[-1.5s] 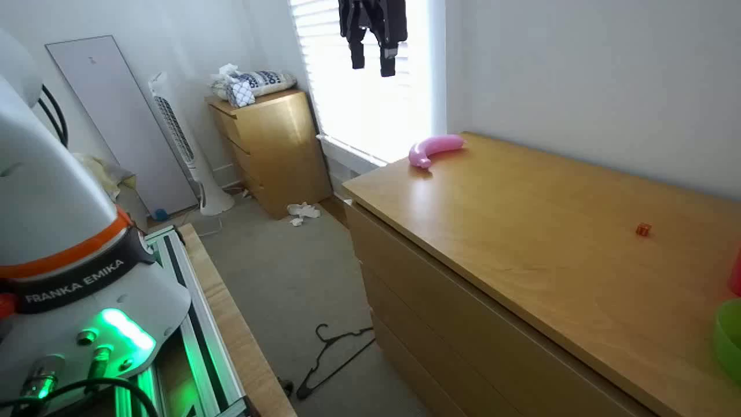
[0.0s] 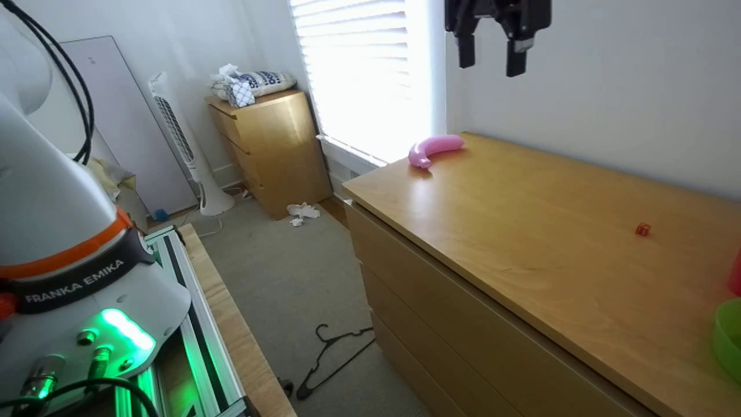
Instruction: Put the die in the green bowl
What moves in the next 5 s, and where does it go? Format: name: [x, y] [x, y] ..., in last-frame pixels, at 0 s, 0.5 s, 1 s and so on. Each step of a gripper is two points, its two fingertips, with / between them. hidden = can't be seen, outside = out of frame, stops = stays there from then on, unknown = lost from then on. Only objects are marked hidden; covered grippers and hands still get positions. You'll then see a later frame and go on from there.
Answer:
small red die: [643, 229] [643, 229] [643, 229] [643, 229] [643, 229] [643, 229] [643, 229] [643, 229] [646, 232] [656, 241] hidden
gripper: [513, 75]/[468, 67] [593, 136]/[544, 116] [643, 158]/[588, 137] [648, 157]/[591, 136] [635, 183]/[579, 163] [652, 217]/[592, 196] [661, 225]/[602, 205] [660, 233]/[607, 215] [653, 233]/[633, 226] [663, 243]/[651, 239] [686, 214]/[672, 211]

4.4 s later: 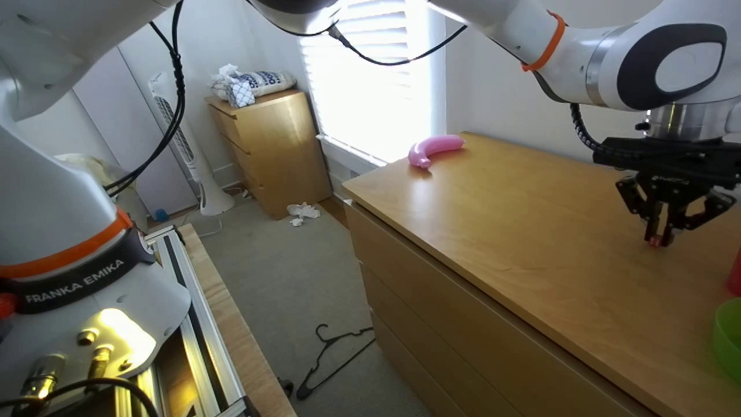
gripper: [663, 243]/[651, 239] [676, 220]/[663, 217] outside/[740, 203] outside outside outside outside outside/[706, 136] [728, 121]/[651, 102] stops

